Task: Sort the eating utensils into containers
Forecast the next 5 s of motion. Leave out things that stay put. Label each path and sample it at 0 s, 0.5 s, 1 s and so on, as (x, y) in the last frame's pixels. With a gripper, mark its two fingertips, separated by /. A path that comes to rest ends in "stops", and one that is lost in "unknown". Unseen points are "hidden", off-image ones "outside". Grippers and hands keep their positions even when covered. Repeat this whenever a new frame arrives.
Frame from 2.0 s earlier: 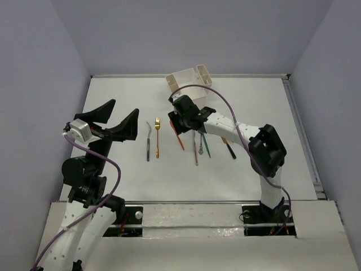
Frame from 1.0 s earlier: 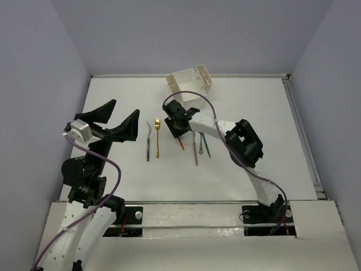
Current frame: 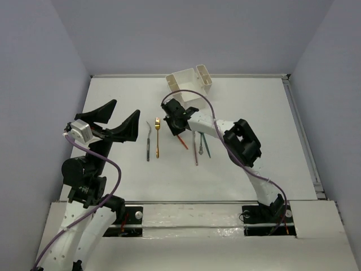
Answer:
orange plastic knife: (178, 136) (177, 109) (174, 71) (170, 59) (169, 62) (166, 77) stops
right gripper: (170, 129)/(174, 135) (174, 105)/(178, 112) (173, 69)/(177, 76) (169, 58)/(172, 64) (168, 60)/(171, 66) (168, 77)/(174, 89) (175, 64)/(184, 78) (205, 107)/(210, 118) (211, 113)/(213, 134) (209, 115)/(212, 136) (204, 120)/(207, 140)

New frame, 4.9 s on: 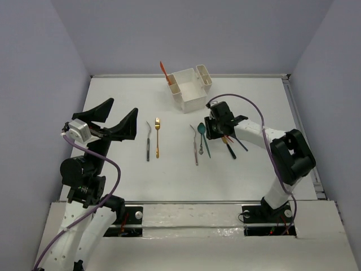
teal plastic spoon: (204, 139) (204, 138) (203, 126) (201, 114) (203, 74) (203, 49) (203, 62) (203, 67) stops
left gripper: (113, 98)/(138, 108) (113, 98)/(138, 108) (114, 99)/(138, 109) (115, 99)/(138, 109) (118, 97)/(142, 106) (120, 95)/(143, 103) (119, 95)/(142, 103) (118, 95)/(142, 104) (116, 97)/(140, 106) stops
right gripper: (205, 119)/(208, 139) (201, 122)/(205, 140) (201, 116)/(204, 128) (201, 109)/(202, 116) (201, 73)/(202, 80) (201, 50)/(202, 57) (199, 61)/(201, 72) (200, 53)/(203, 66) (206, 90)/(210, 99) (203, 113)/(205, 131) (197, 119)/(200, 140)

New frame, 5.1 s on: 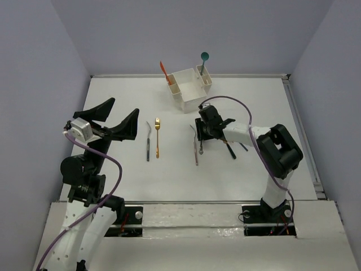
gold spoon with ornate silver handle: (201, 138) (201, 138) (204, 138) (202, 103) (206, 64) (204, 52) (204, 56) (202, 68) stops
right gripper: (196, 120)/(199, 141) (197, 128)/(200, 138) (199, 131)/(201, 138) (201, 100)/(202, 109) (205, 63)/(205, 72) (203, 52)/(203, 60) (203, 58)/(202, 65) (200, 64)/(203, 77) (218, 76)/(220, 92) (220, 104)/(222, 123) (214, 107)/(218, 126)

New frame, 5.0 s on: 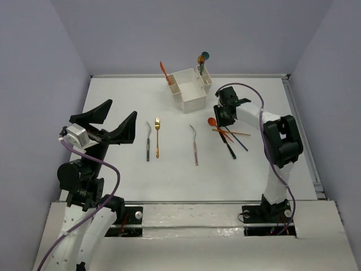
orange plastic spoon: (221, 130) (220, 129) (219, 128) (217, 127) (216, 126) (212, 113) (204, 69) (201, 54) (205, 52) (205, 61) (204, 68)
right gripper: (214, 107)/(218, 126) (213, 109)/(218, 126) (213, 115)/(217, 124) (212, 117)/(215, 124) (211, 117)/(214, 124) (209, 105)/(211, 112) (202, 64)/(203, 73) (200, 50)/(200, 60) (204, 50)/(203, 60) (203, 58)/(203, 68) (208, 60)/(209, 72)

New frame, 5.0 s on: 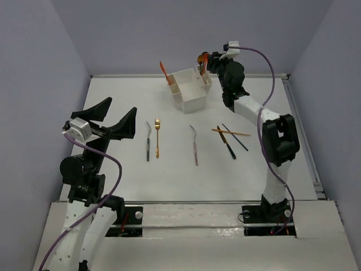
orange chopstick: (231, 132) (231, 132) (231, 132) (231, 132) (231, 132) (231, 133) (228, 137) (226, 139) (225, 138) (221, 126) (187, 73)
right gripper: (208, 60)/(209, 72) (229, 103)/(228, 120) (227, 116)/(227, 137) (220, 111)/(223, 131) (212, 108)/(218, 128) (211, 112)/(221, 130) (214, 117)/(222, 130) (217, 122)/(222, 130) (217, 124)/(221, 129) (215, 113)/(218, 118) (187, 63)/(191, 69)

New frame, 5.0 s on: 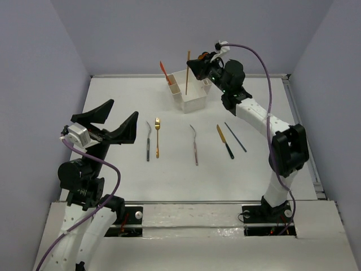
orange chopstick: (187, 73) (175, 70) (174, 75) (167, 80) stops
dark blue chopstick: (236, 137) (236, 137) (236, 137) (236, 137) (236, 137) (236, 137) (236, 137) (234, 130) (219, 105) (170, 72) (168, 69)
right gripper: (187, 63)/(191, 69) (174, 59)/(177, 66) (172, 65)/(175, 71) (171, 78)/(178, 90) (200, 88)/(205, 102) (234, 109)/(233, 130) (230, 117)/(232, 135) (231, 122)/(233, 129) (219, 101)/(221, 108) (169, 69)/(173, 77) (167, 67)/(171, 78)

